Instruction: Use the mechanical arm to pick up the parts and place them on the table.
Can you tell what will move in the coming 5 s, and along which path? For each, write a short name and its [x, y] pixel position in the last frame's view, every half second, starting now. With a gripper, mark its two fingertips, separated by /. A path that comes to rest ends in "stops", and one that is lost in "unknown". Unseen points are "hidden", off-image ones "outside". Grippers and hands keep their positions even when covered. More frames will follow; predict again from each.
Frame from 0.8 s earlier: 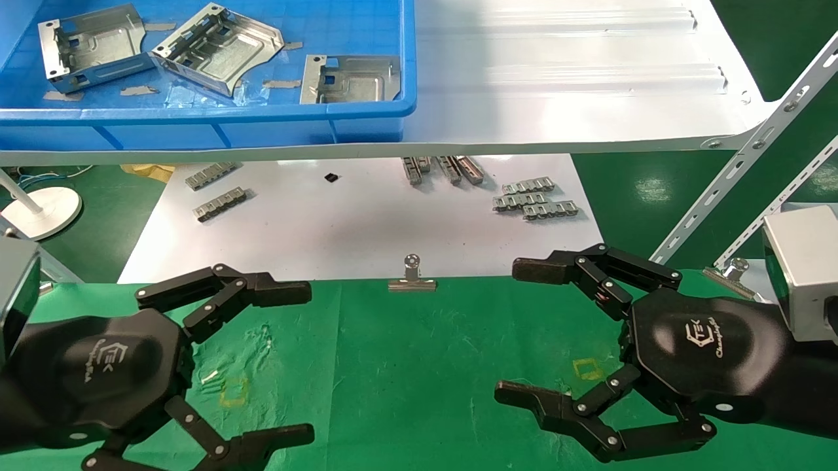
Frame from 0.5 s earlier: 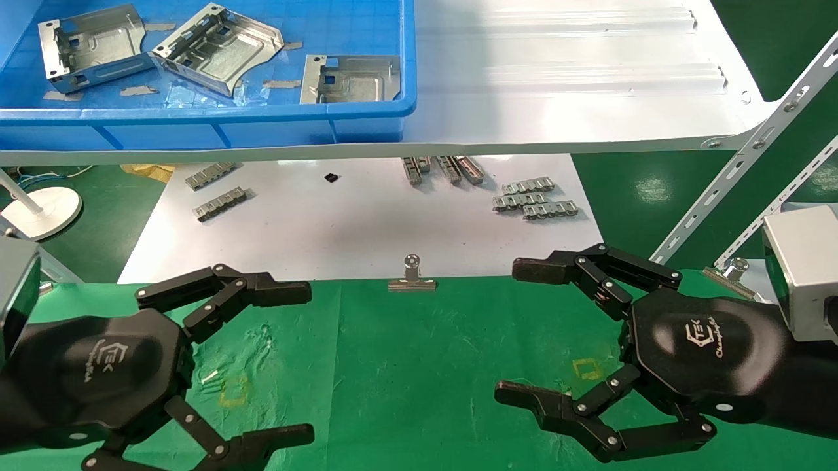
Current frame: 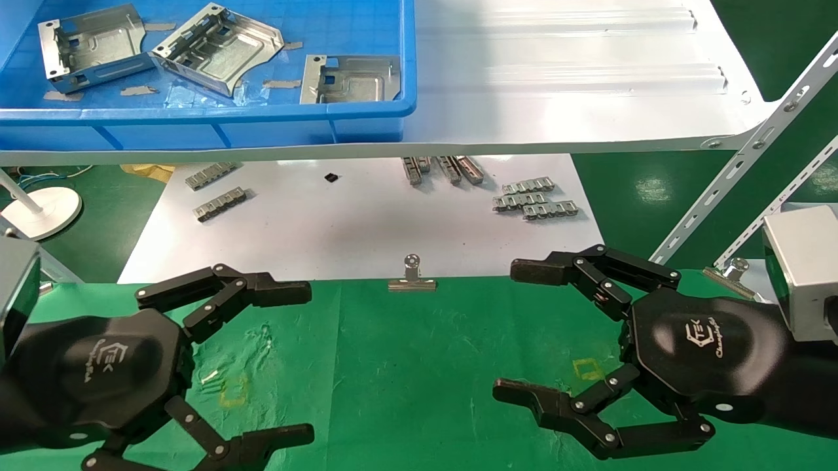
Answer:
left gripper: [310, 292]/[313, 433] [310, 292]/[313, 433] [310, 292]/[313, 433] [310, 292]/[313, 433] [310, 292]/[313, 433] [271, 124]/[298, 234] [247, 14]/[276, 72] [239, 13]/[248, 20] [227, 29]/[235, 38] [224, 22]/[230, 31] [221, 15]/[226, 24]
right gripper: [511, 270]/[494, 389] [498, 284]/[484, 364] [487, 301]/[479, 340] [483, 314]/[481, 326] [483, 315]/[482, 324] [483, 314]/[482, 325] [485, 307]/[480, 334] [493, 288]/[482, 357] [504, 274]/[488, 378] [508, 271]/[492, 383] [512, 269]/[495, 389]

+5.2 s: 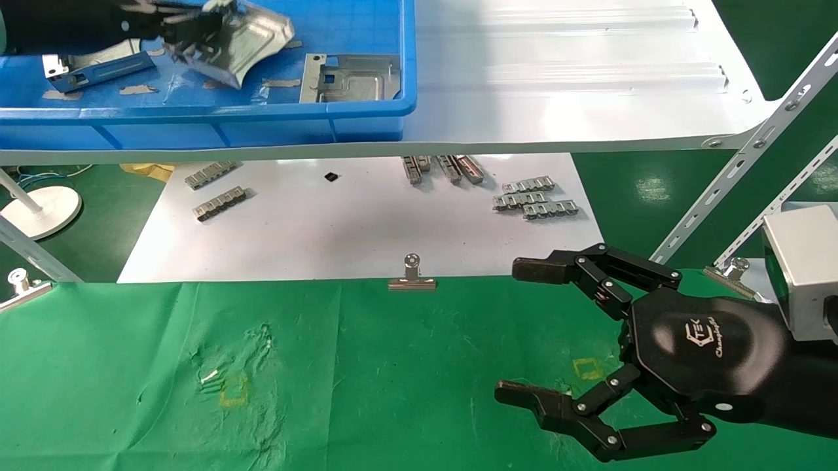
silver sheet-metal bracket: [232, 42] [238, 157] [244, 272] [246, 371] [237, 396] [242, 391] stops
left gripper: [220, 12]/[224, 21] [241, 119]/[244, 133] [261, 226]/[265, 244] [275, 319]/[279, 341] [265, 344]/[266, 366] [263, 310]/[265, 348] [265, 284]/[273, 338] [266, 259]/[281, 327] [273, 245]/[290, 327] [287, 248]/[301, 345] [296, 263]/[307, 375]

